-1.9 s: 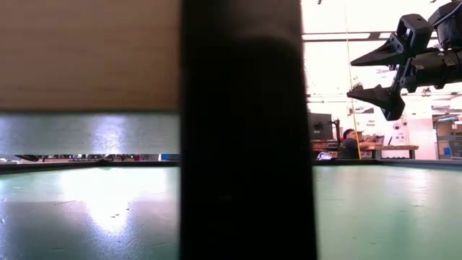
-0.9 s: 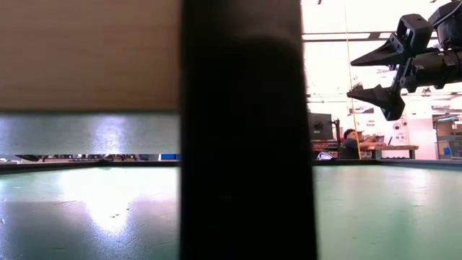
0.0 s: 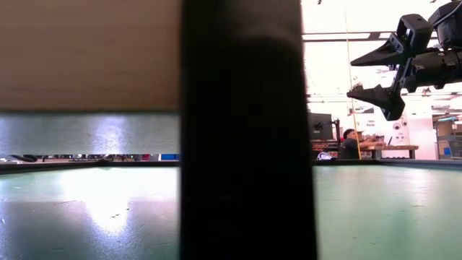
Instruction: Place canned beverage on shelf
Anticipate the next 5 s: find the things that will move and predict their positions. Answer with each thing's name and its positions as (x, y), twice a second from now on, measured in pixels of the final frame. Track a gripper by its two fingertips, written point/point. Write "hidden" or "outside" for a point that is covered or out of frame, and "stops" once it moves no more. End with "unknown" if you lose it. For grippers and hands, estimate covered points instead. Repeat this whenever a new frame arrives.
robot's left gripper: outside (229, 62)/(266, 39) (256, 72)/(278, 61) (283, 63)/(304, 49) (296, 90)/(313, 77) (302, 110)/(321, 102) (292, 121)/(314, 119) (282, 127)/(304, 124) (274, 127)/(300, 123) (277, 127)/(296, 124) (271, 120)/(288, 117)

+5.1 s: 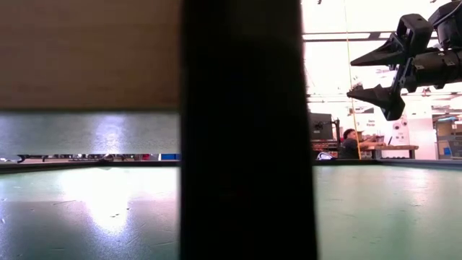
robot's left gripper: (266, 120)/(282, 117) (232, 110)/(249, 106) (210, 93)/(227, 87) (170, 90)/(191, 82) (130, 76)/(156, 64) (74, 47)/(99, 27) (54, 31)/(81, 6) (23, 37)/(51, 14) (23, 45)/(51, 25) (31, 45)/(56, 24) (38, 43)/(58, 21)

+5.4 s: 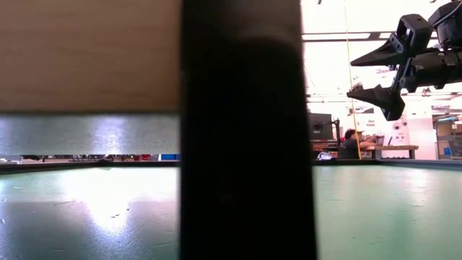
robot's left gripper: (35, 43)/(53, 20) (33, 48)/(52, 25) (32, 53)/(51, 31) (31, 54)/(50, 30) (87, 11)/outside (201, 28)/(227, 8) (245, 94)/(270, 82) (243, 109)/(269, 98) (238, 113)/(265, 104) (244, 111)/(259, 105) (245, 109)/(253, 102)

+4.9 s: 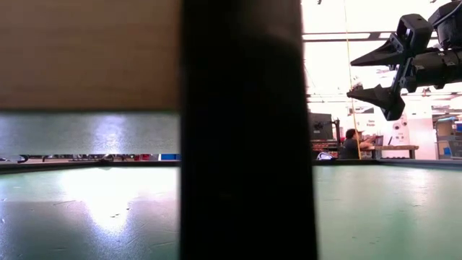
robot's left gripper: (242, 110)/(253, 104) (258, 104)/(258, 97) (258, 105)/(259, 97) (249, 98)/(274, 84) (246, 96)/(282, 81) (248, 118)/(287, 106) (245, 121)/(286, 110) (250, 119)/(279, 112) (233, 113)/(258, 109) (214, 73)/(243, 65) (159, 60)/(190, 52)

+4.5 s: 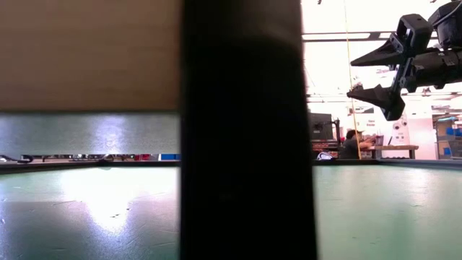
robot's left gripper: (214, 73)/(243, 65) (159, 60)/(190, 52) (120, 33)/(155, 17) (119, 34)/(157, 13) (116, 34)/(156, 9) (114, 28)/outside (110, 35)/(153, 5) (109, 34)/(152, 5) (104, 38)/outside (141, 14)/outside (167, 10)/outside

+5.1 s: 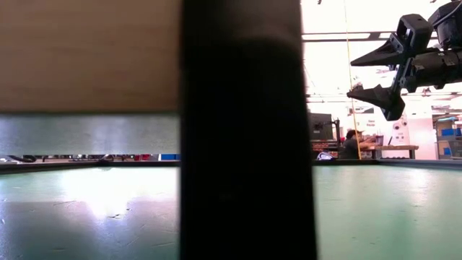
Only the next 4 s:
robot's left gripper: (153, 22)/(168, 5) (150, 58)/(157, 42) (143, 69)/(145, 55) (140, 82)/(140, 71) (137, 94)/(136, 84) (136, 111)/(134, 104) (141, 100)/(137, 90) (141, 105)/(137, 95) (141, 105)/(137, 95)

